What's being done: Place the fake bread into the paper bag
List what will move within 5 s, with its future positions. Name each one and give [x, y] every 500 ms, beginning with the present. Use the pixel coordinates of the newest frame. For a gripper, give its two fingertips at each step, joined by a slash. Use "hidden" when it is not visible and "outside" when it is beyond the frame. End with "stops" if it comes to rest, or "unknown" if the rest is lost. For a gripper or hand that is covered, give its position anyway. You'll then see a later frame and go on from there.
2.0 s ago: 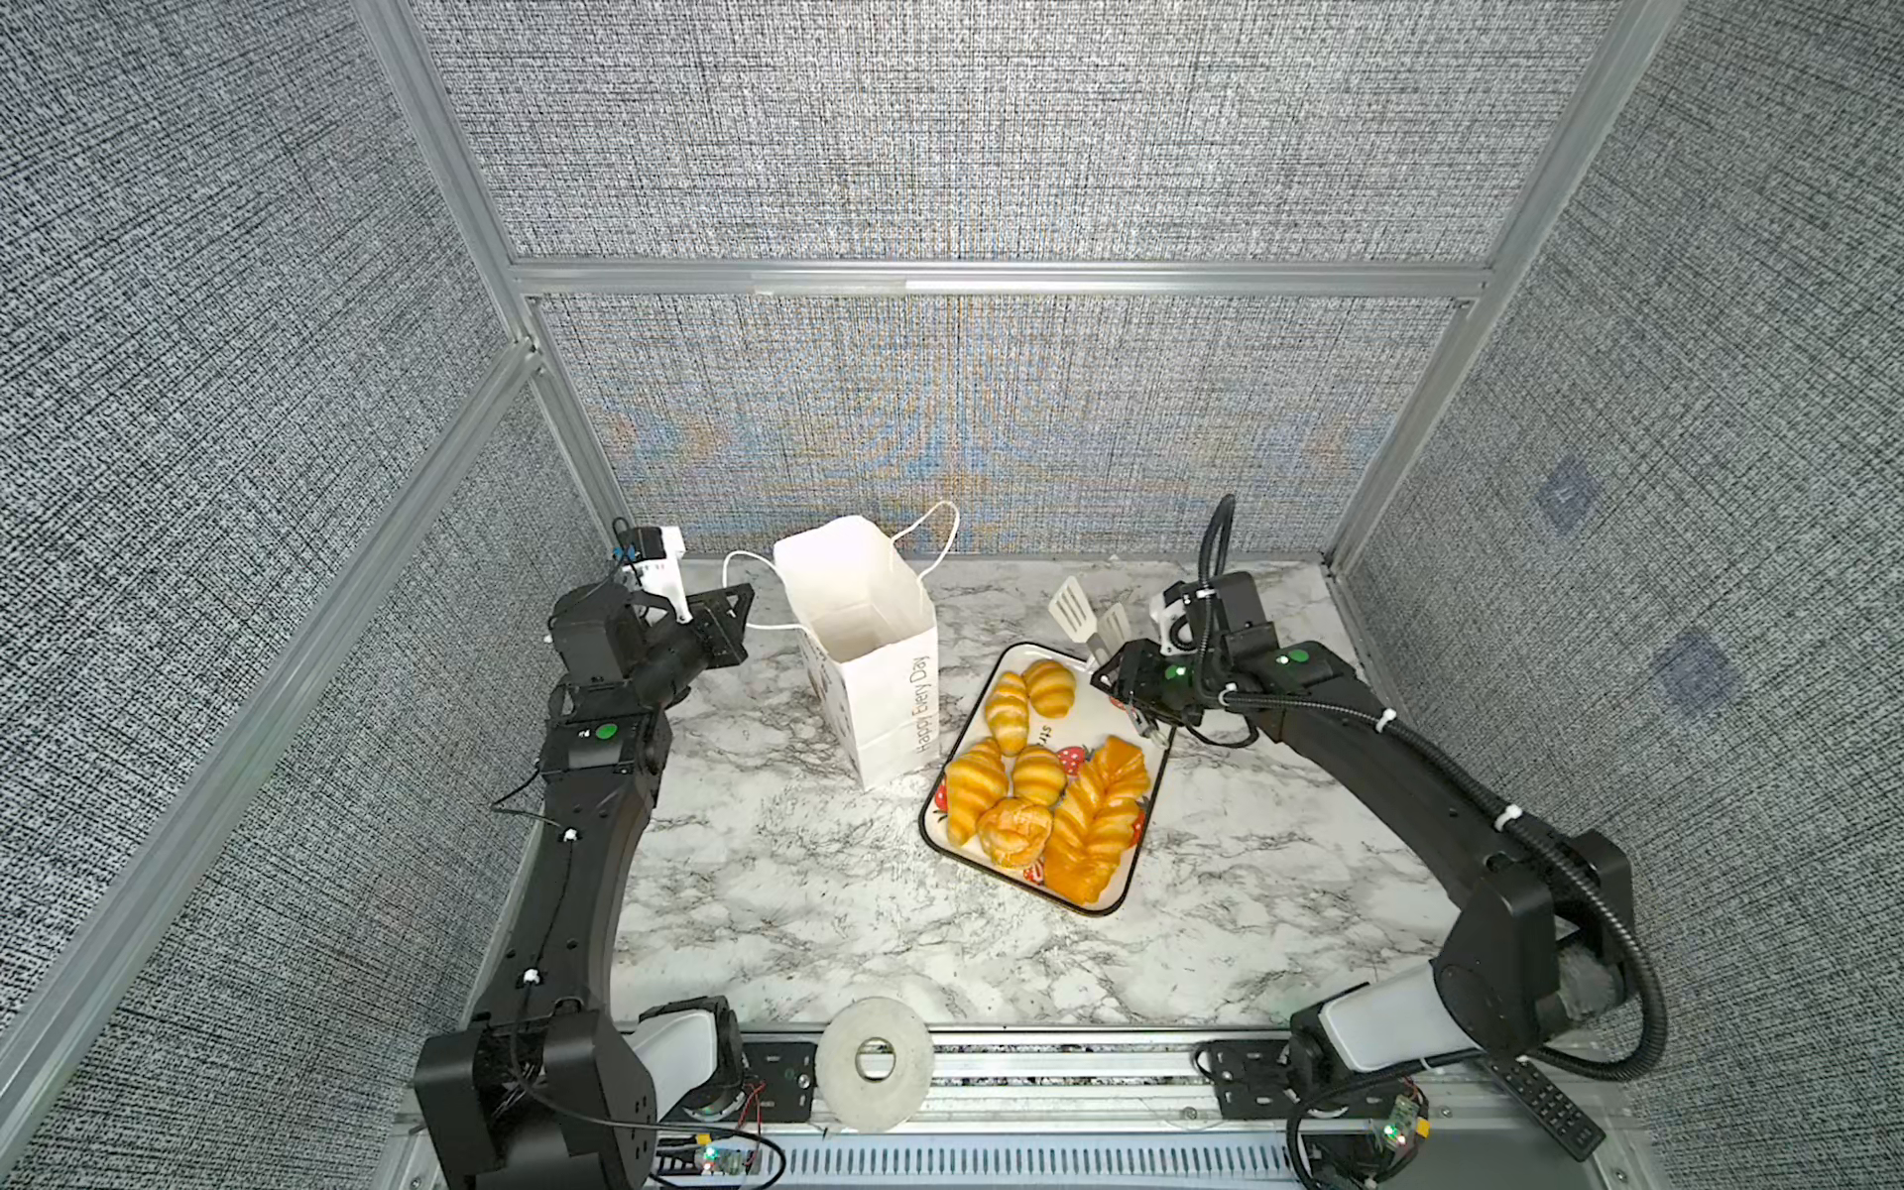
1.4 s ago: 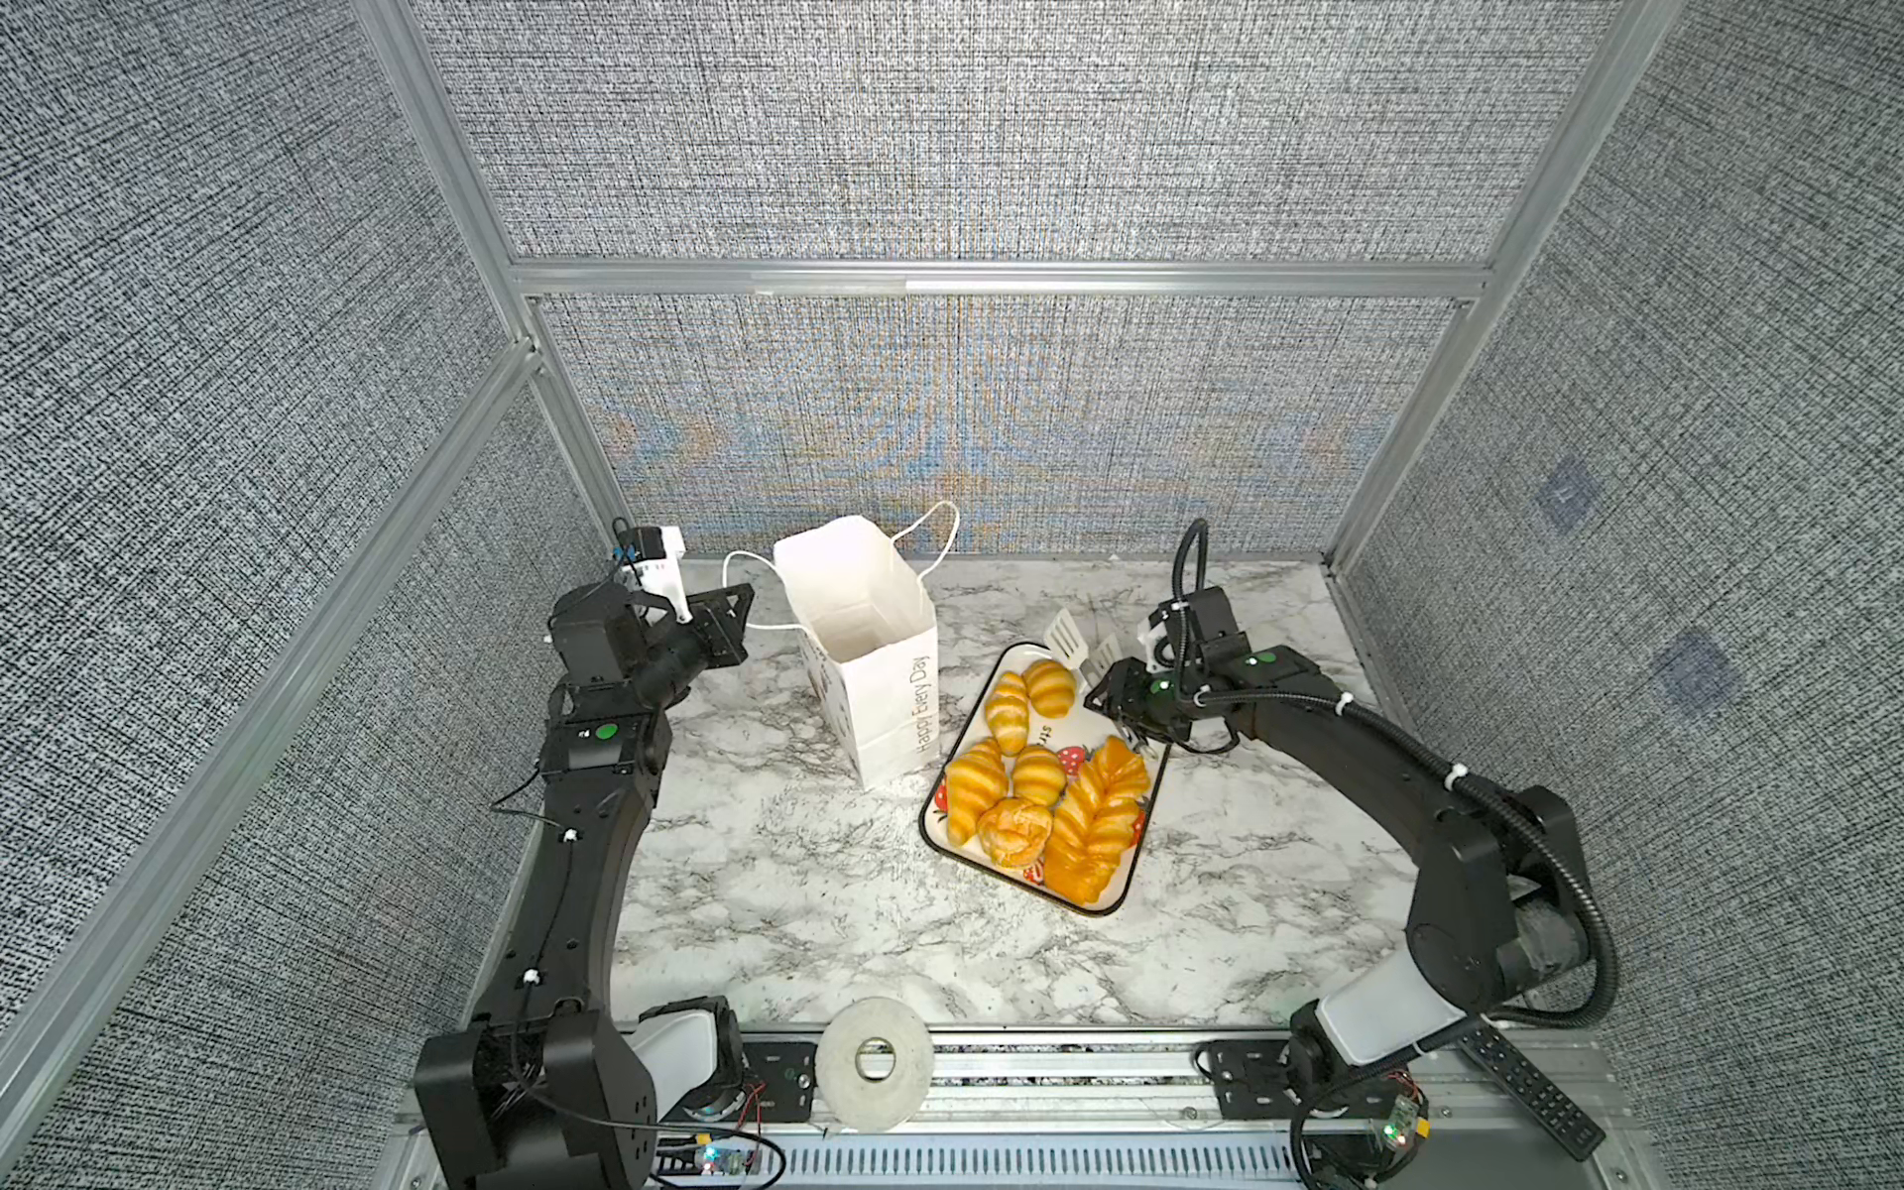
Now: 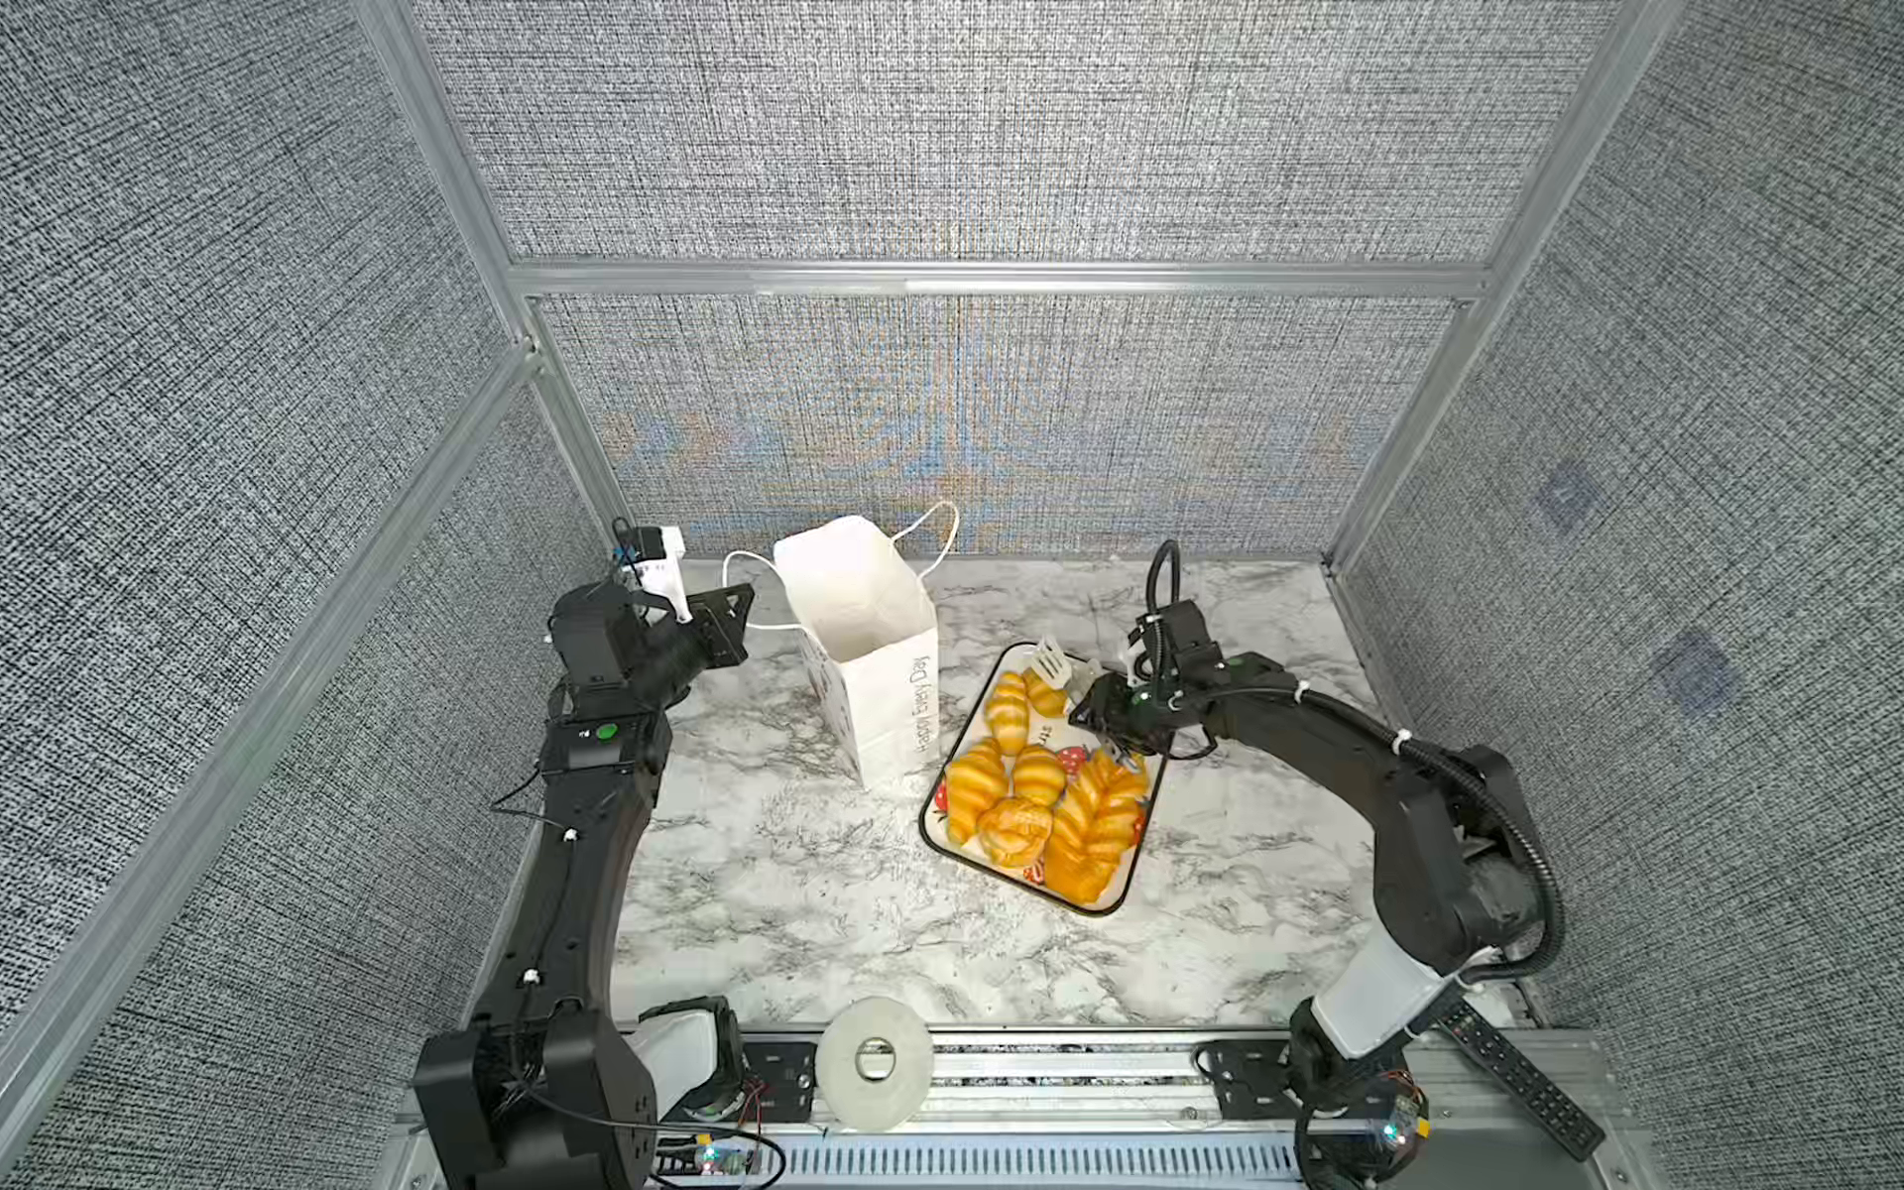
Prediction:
small round striped bread roll: [1050, 687] [1050, 687] [1050, 687] [1050, 687] [1050, 687] [1050, 687] [1048, 685] [1053, 662] [1057, 633] [1037, 603] [1001, 588]
right gripper: [1044, 649]/[1083, 669] [1041, 653]/[1080, 670] [1038, 656]/[1077, 671] [1035, 660]/[1074, 672] [1031, 665]/[1074, 672] [1032, 666]/[1073, 672] [1039, 664]/[1067, 670] [1049, 638]/[1071, 644] [1055, 606]/[1076, 612] [1037, 577]/[1065, 580] [1002, 562]/[1035, 559]

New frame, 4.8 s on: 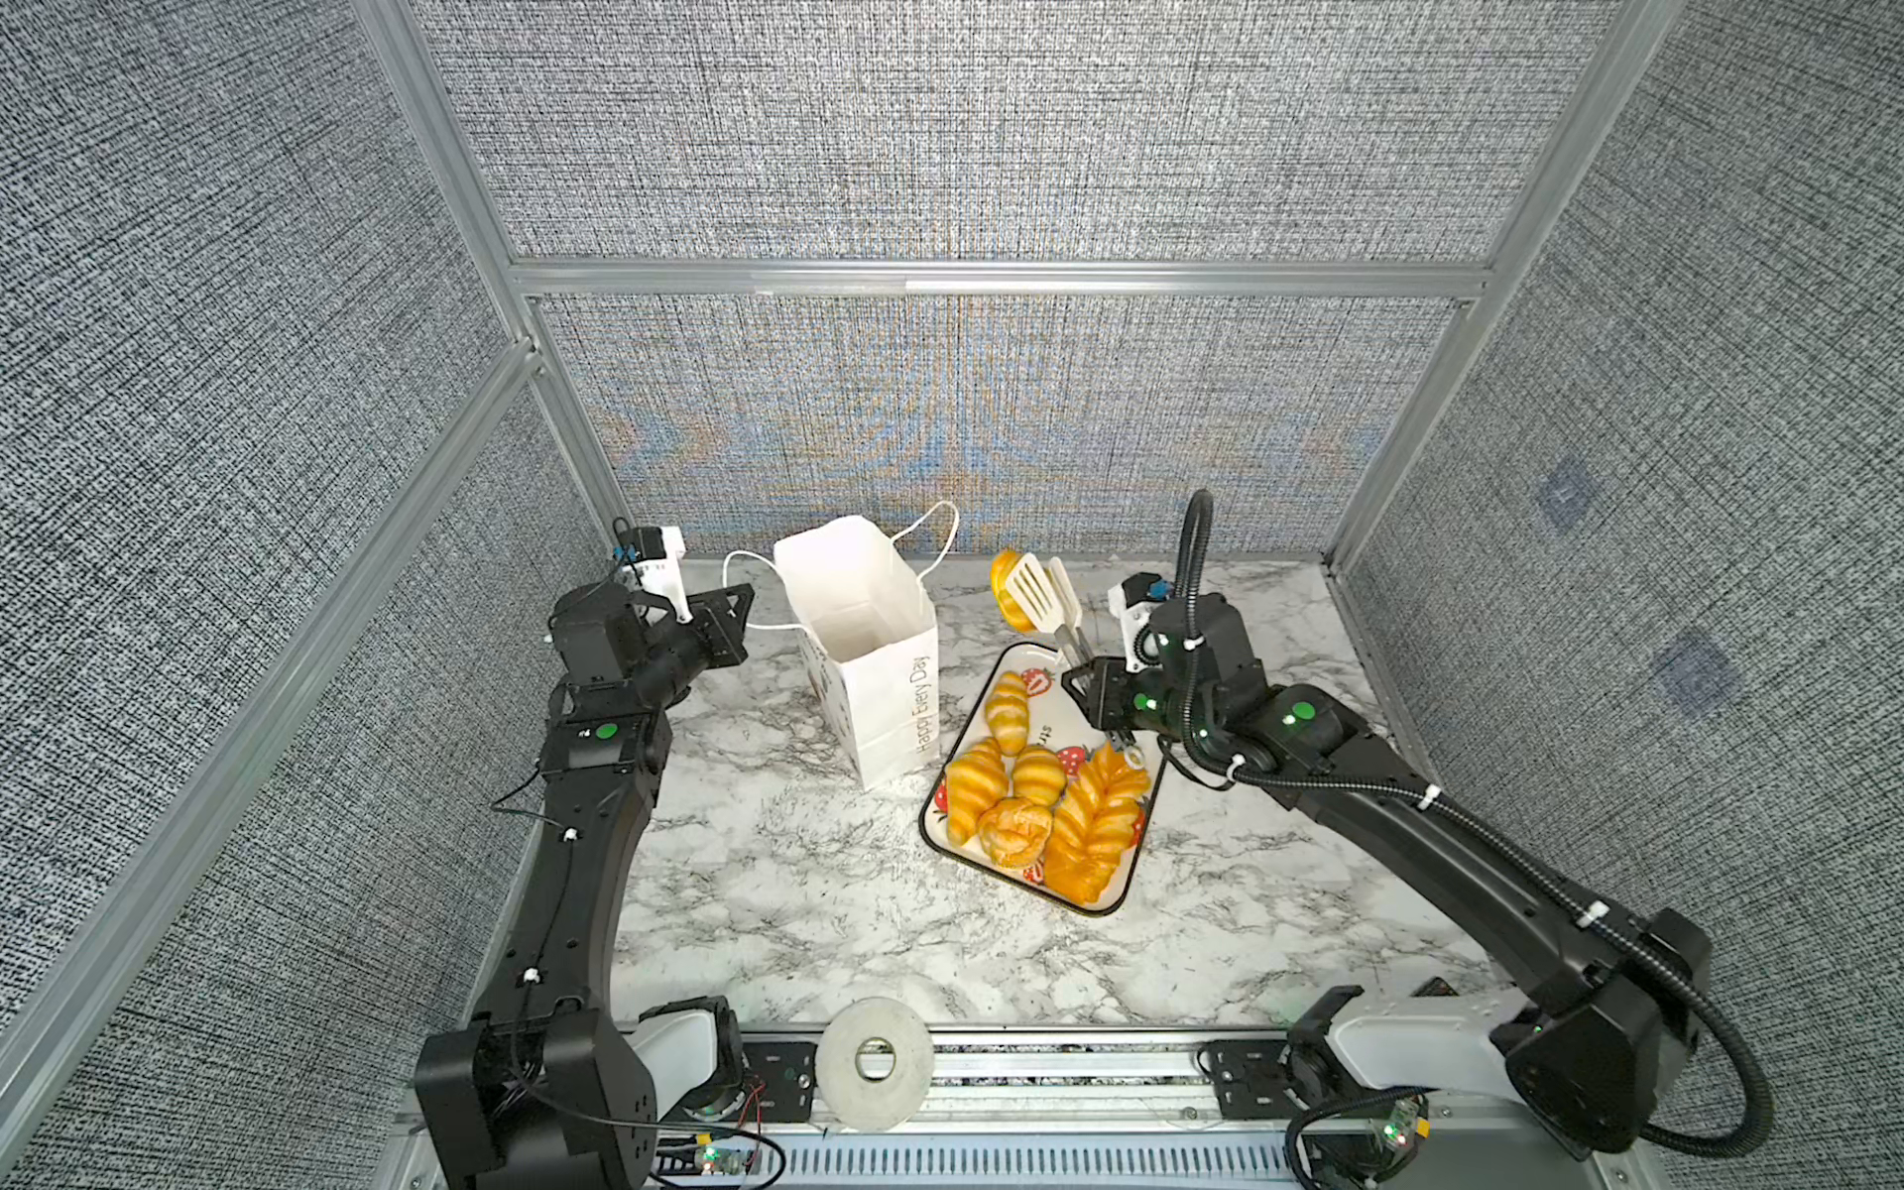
small round striped bread roll: [1017, 589] [976, 586] [934, 591] [910, 592] [893, 592] [896, 599] [898, 604] hidden hidden hidden hidden
right gripper: [1017, 562]/[1050, 562] [979, 562]/[1011, 553] [934, 570]/[967, 558] [910, 568]/[942, 556] [893, 568]/[925, 556] [886, 578]/[929, 563] [879, 587]/[932, 568] [878, 587]/[937, 563] [887, 580]/[946, 556] [924, 566]/[988, 544] [972, 553]/[1036, 544]

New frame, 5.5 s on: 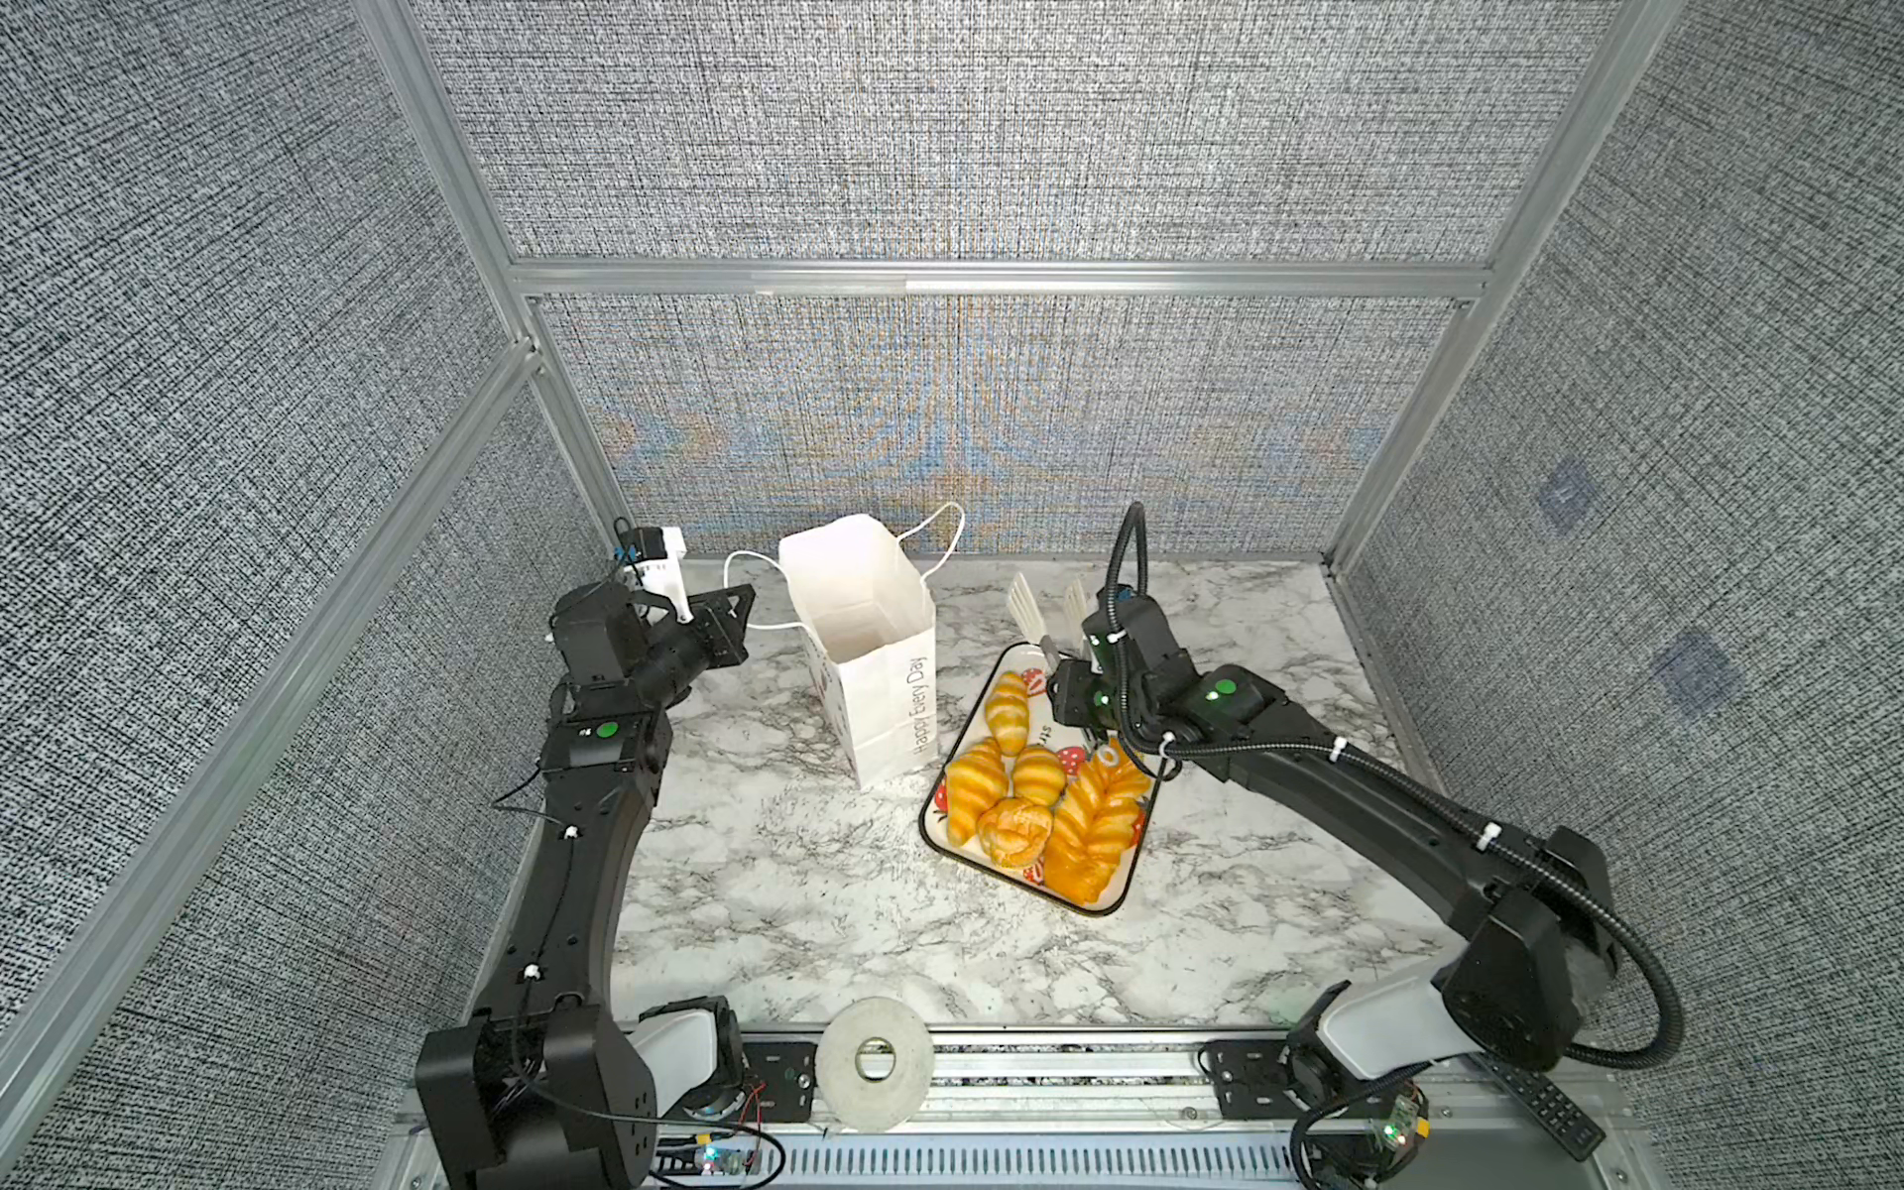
right gripper: [1014, 577]/[1074, 577] [1006, 604]/[1065, 616] [1000, 628]/[1059, 640] [999, 649]/[1056, 660] [995, 667]/[1051, 675] [987, 680]/[1043, 685] [985, 683]/[1039, 687] [986, 691]/[1032, 690] [991, 692]/[1029, 690] [997, 693]/[1026, 690] [1007, 681]/[1034, 678]

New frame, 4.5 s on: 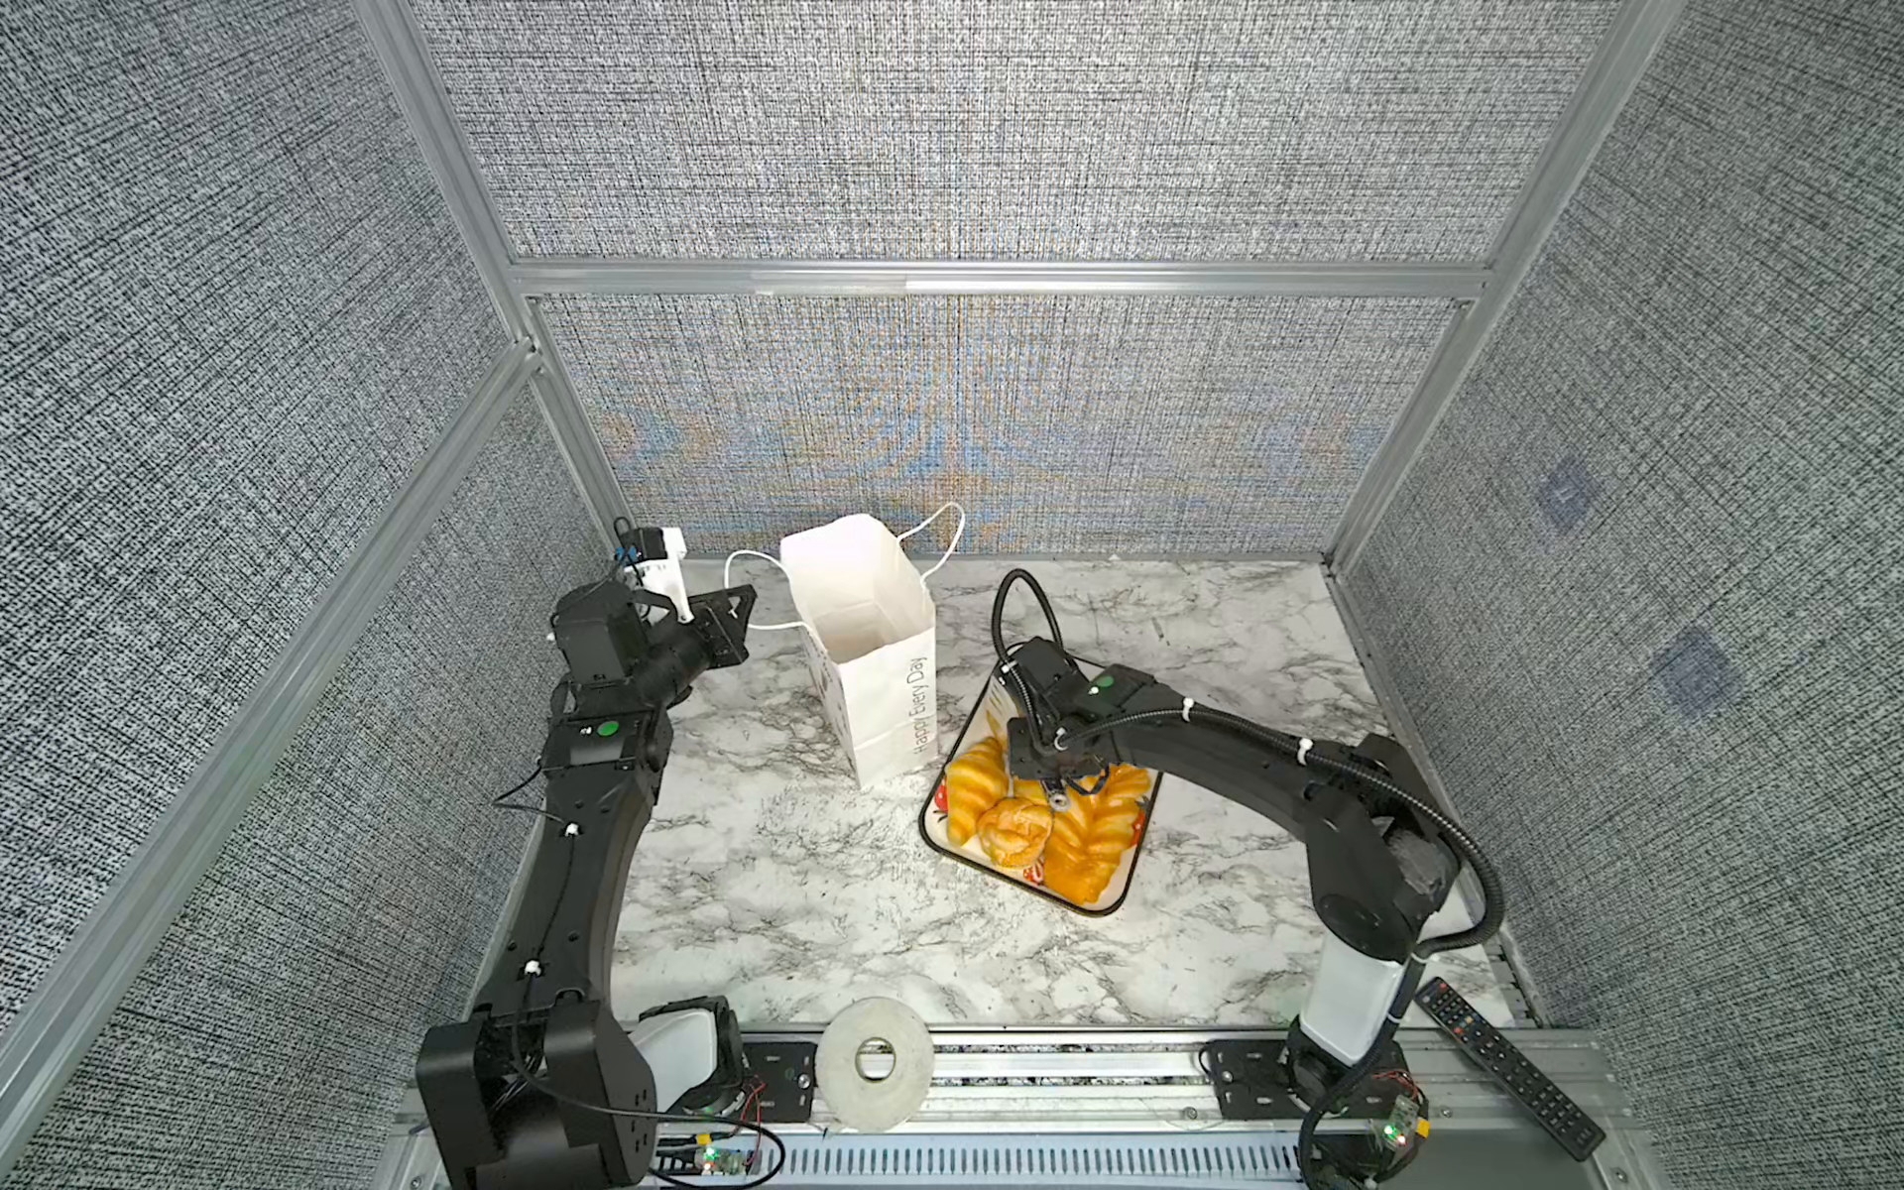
oblong striped bread roll: [1011, 717] [1019, 705] [1034, 677] [1041, 646] [1017, 628] [994, 610] [946, 604] [922, 589] [893, 562] [872, 571] [878, 592]
right gripper: [997, 693]/[1026, 690] [1007, 681]/[1034, 678] [1022, 650]/[1050, 647] [1032, 619]/[1062, 616] [1008, 601]/[1043, 595] [985, 583]/[1023, 574] [934, 577]/[973, 565] [910, 562]/[949, 550] [881, 535]/[916, 524] [857, 547]/[895, 533] [860, 571]/[901, 553]

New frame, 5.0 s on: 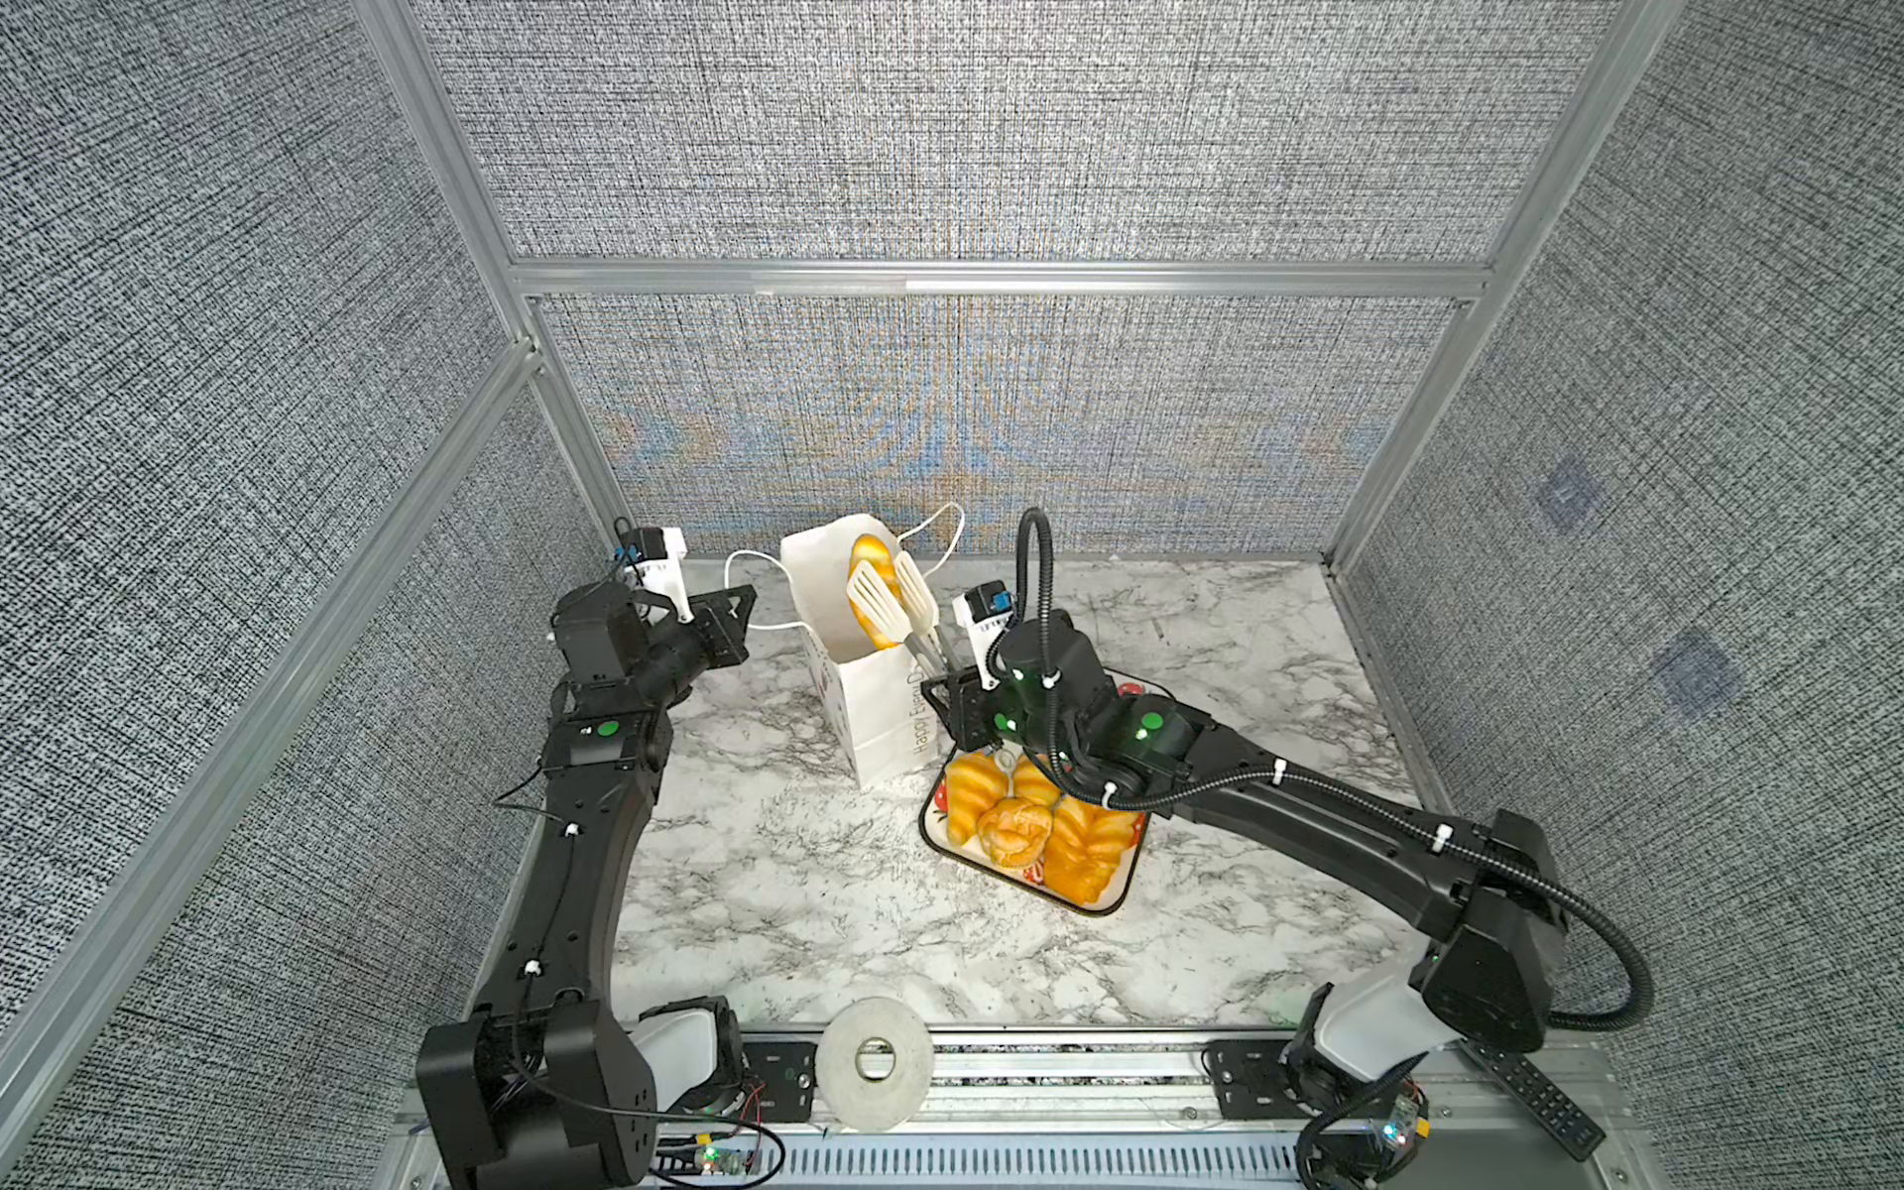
oblong striped bread roll: [878, 592] hidden [860, 649] stops
right gripper: [860, 571]/[901, 553] [853, 573]/[908, 553] [854, 574]/[913, 553] [875, 570]/[935, 547] [902, 569]/[962, 545] [935, 583]/[994, 568] [966, 625]/[1026, 613] [999, 686]/[1056, 672] [1020, 721]/[1076, 708] [1016, 734]/[1076, 725] [1009, 744]/[1071, 738]

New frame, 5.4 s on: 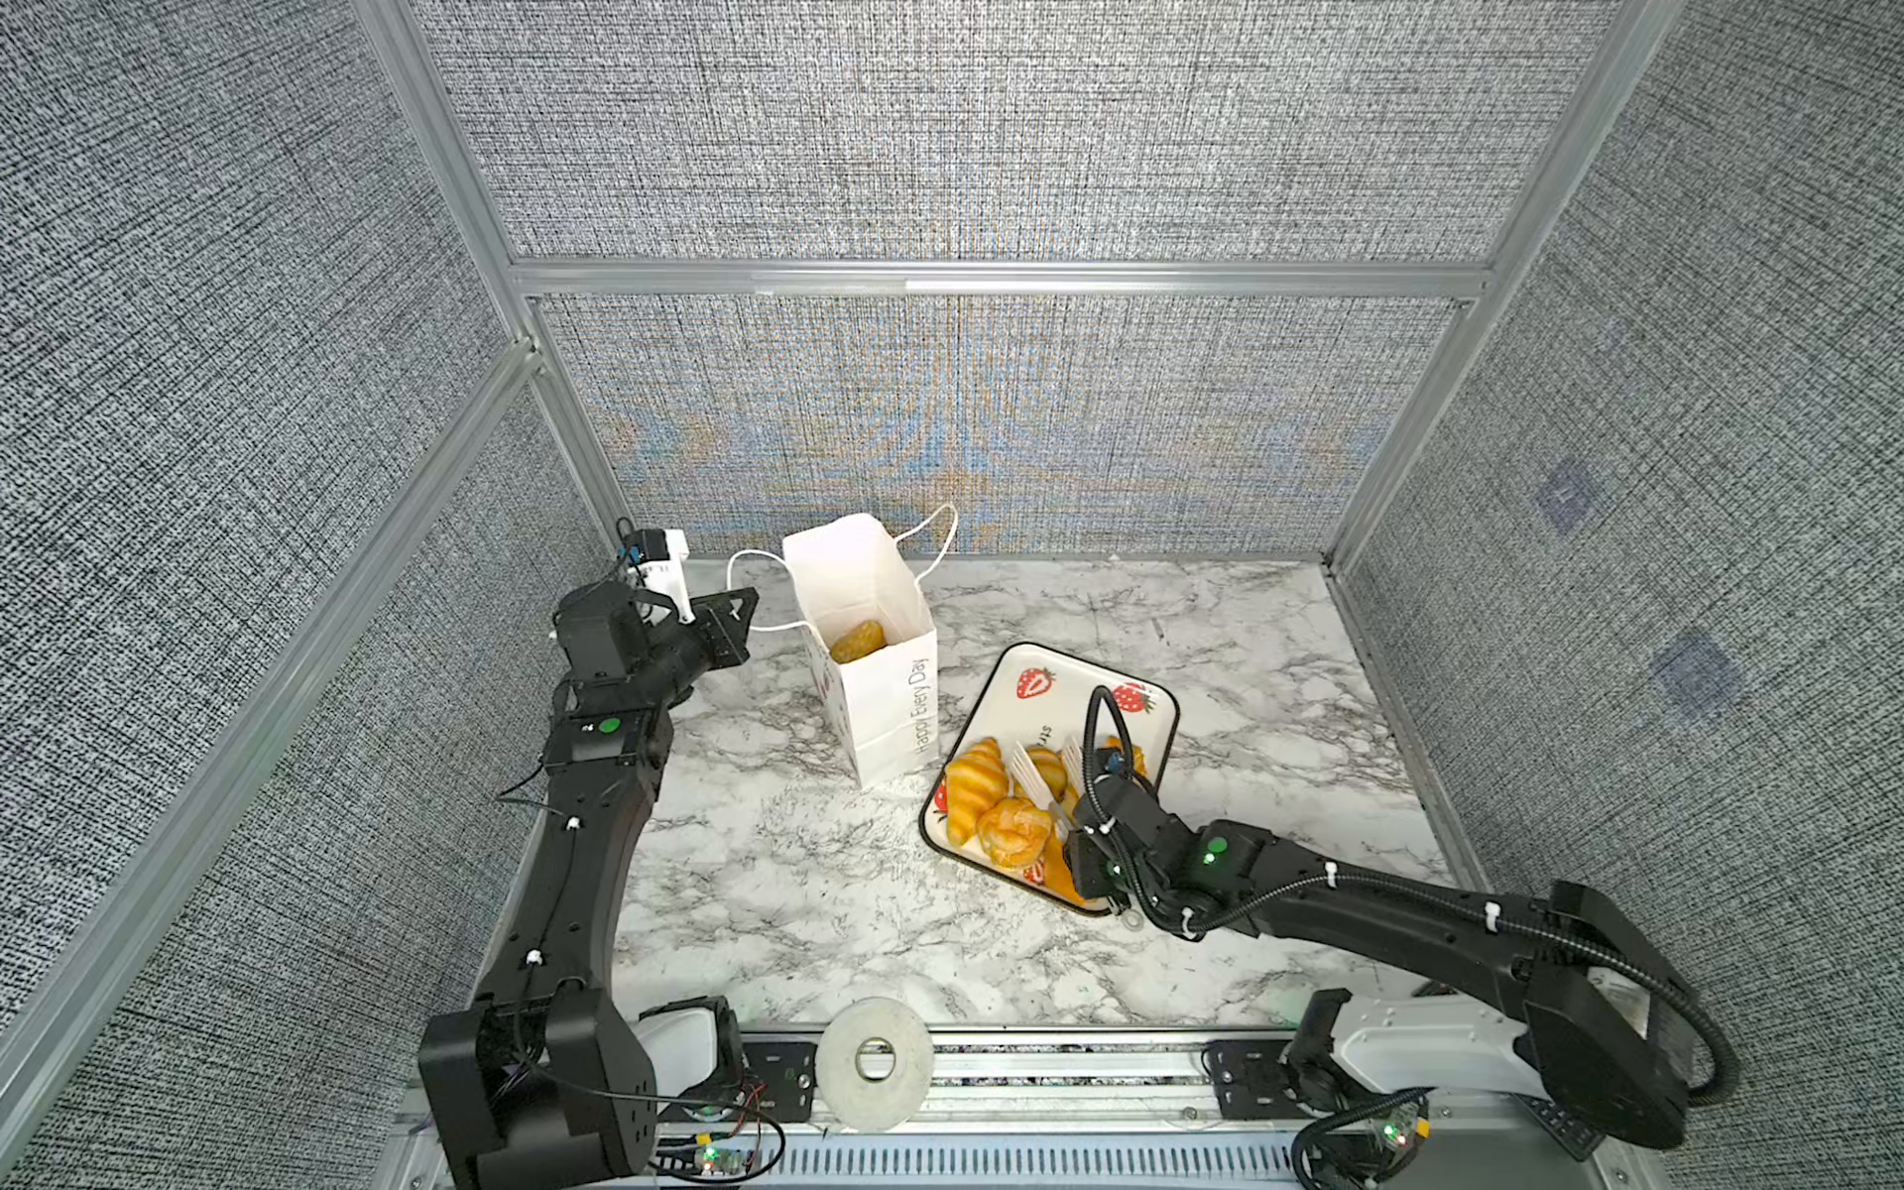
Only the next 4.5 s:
plump striped bread roll: [1038, 776] [1041, 773] [1038, 773] [1035, 773] [1035, 772] [1036, 762] [1040, 729] [1030, 682] [1005, 631] [979, 598]
right gripper: [1009, 744]/[1068, 741] [1017, 749]/[1067, 741] [1011, 746]/[1061, 741] [1007, 745]/[1055, 744] [1016, 748]/[1051, 742] [1026, 734]/[1055, 728] [1035, 697]/[1061, 691] [1028, 655]/[1055, 646] [1003, 601]/[1032, 592] [979, 565]/[1009, 556]

